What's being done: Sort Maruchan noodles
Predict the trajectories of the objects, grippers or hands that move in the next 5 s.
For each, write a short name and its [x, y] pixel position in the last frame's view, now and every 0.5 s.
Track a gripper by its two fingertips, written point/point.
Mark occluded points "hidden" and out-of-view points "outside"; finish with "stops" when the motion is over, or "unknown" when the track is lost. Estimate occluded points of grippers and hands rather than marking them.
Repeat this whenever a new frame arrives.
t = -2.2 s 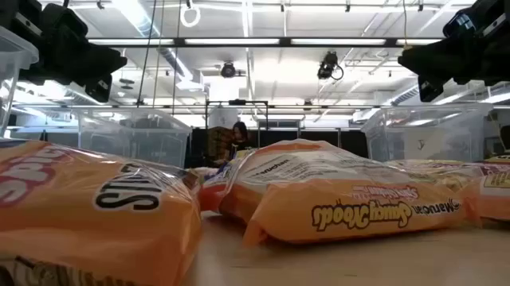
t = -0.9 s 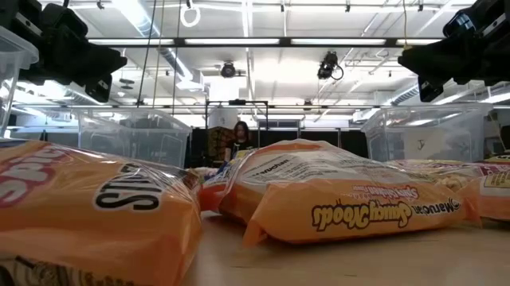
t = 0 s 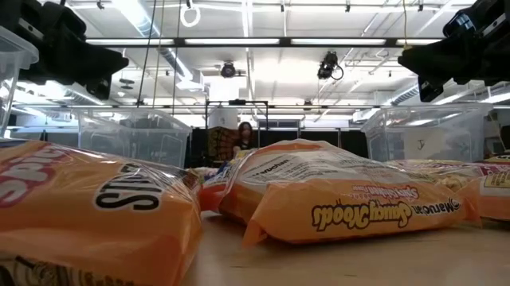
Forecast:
green and pink noodle packet: [492, 168] [492, 168] [492, 168] [492, 168] [492, 168] [492, 168] [491, 166] [489, 164] [488, 161] [392, 78] [393, 78]
robot's left gripper: [128, 64]/[124, 60] [130, 66]/[126, 62] [130, 66]/[126, 62] [131, 69]/[127, 66] stops
robot's right gripper: [401, 57]/[397, 62] [401, 56]/[397, 61] [406, 24]/[401, 32] [470, 7]/[457, 18] outside outside outside outside outside [395, 57]/[395, 57] [400, 47]/[400, 47]

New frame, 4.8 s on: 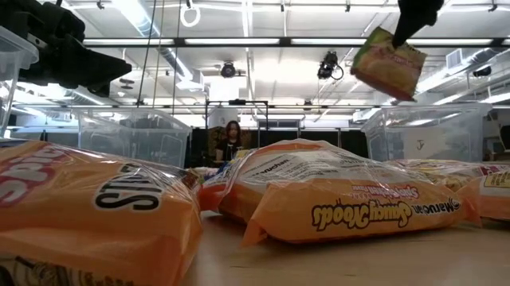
green and pink noodle packet: [388, 64] [401, 98] [406, 137] [406, 155] stops
orange Saucy Noods packet: [341, 193] [341, 193] [341, 193] [341, 193] [341, 193] [341, 193] [341, 193] [341, 193] [350, 199] stops
yellow and blue ramen packet: [247, 168] [247, 168] [247, 168] [247, 168] [247, 168] [247, 168] [247, 168] [247, 168] [228, 162] stops
robot's left gripper: [131, 70]/[127, 67] [131, 70]/[127, 67] [132, 35]/[128, 32] outside outside outside outside outside outside outside outside
robot's right gripper: [394, 47]/[394, 47] [409, 72]/[410, 72] [402, 123]/[402, 123] [401, 141]/[401, 140] [400, 140]/[400, 139] [397, 117]/[397, 112] [309, 89]/[314, 90] [276, 165]/[278, 165] [225, 127]/[231, 134] [224, 154]/[245, 170] [219, 170]/[235, 184]

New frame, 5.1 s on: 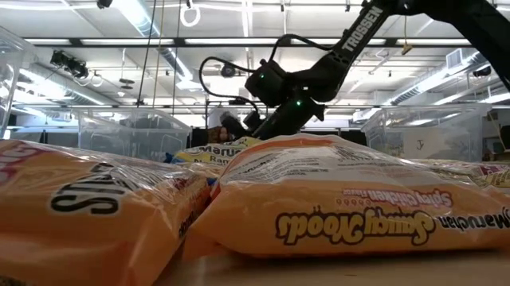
green and pink noodle packet: hidden hidden hidden hidden hidden [261, 65] [357, 58] [409, 80] [418, 99] [417, 117] [415, 135]
robot's right gripper: [220, 171]/[235, 184] [218, 166]/[233, 176] [220, 167]/[234, 176] [212, 173]/[227, 184] [215, 166]/[216, 166] [251, 58]/[251, 58] [374, 32]/[374, 32] [413, 67]/[413, 67] [411, 70]/[410, 70] [414, 106]/[414, 105] [411, 126]/[411, 126]

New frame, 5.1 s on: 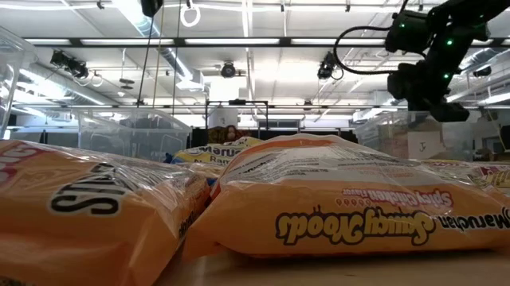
green and pink noodle packet: [414, 138] [414, 144] [413, 149] [410, 151] [410, 151] [410, 155] hidden hidden hidden hidden hidden
robot's right gripper: [409, 126]/[409, 126] [412, 123]/[412, 123] [409, 144]/[409, 144] [397, 135]/[397, 135] [396, 137]/[396, 137] [415, 151]/[415, 151] [398, 133]/[398, 130] [390, 105]/[392, 105] [404, 146]/[411, 148] [401, 168]/[405, 166] [399, 160]/[399, 160]

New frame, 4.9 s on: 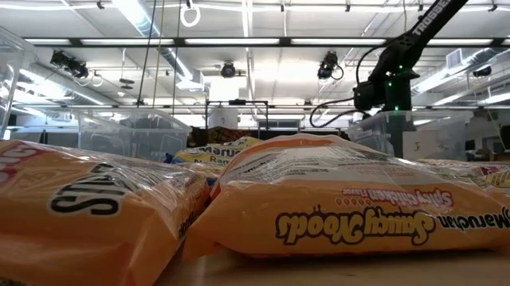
green and pink noodle packet: [453, 178] [453, 178] [453, 178] [453, 178] [453, 178] [453, 178] [453, 178] [453, 178] [453, 178] [452, 178] [434, 159]
robot's right gripper: [400, 165]/[401, 165] [386, 130]/[386, 130] [391, 129]/[391, 129] [391, 145]/[391, 145] [386, 127]/[390, 125] [352, 57]/[353, 64] [419, 58]/[423, 75] [458, 63]/[468, 98] [481, 118]/[500, 156] [452, 158]/[468, 188] [415, 172]/[418, 180]

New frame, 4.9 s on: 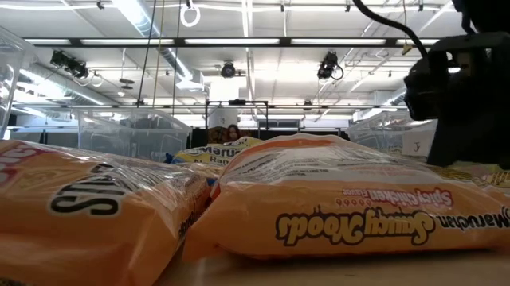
green and pink noodle packet: [448, 176] [379, 90] [397, 67] [410, 87] [405, 125] [401, 149] [397, 151] [396, 154] stops
orange Saucy Noods packet: [352, 200] [339, 202] stops
robot's left gripper: outside outside outside outside outside outside outside [100, 36]/[106, 23] [42, 62]/[52, 56] [34, 123]/[50, 129] [53, 155]/[74, 161]
robot's right gripper: [424, 172]/[432, 189] [384, 81]/[384, 82] [403, 40]/[404, 40] [410, 67]/[410, 67] [400, 114]/[400, 114] [389, 137]/[388, 136] [388, 140]/[388, 140] [390, 136]/[386, 134] [375, 71]/[373, 70] [385, 46]/[383, 47] [383, 45]/[381, 47]

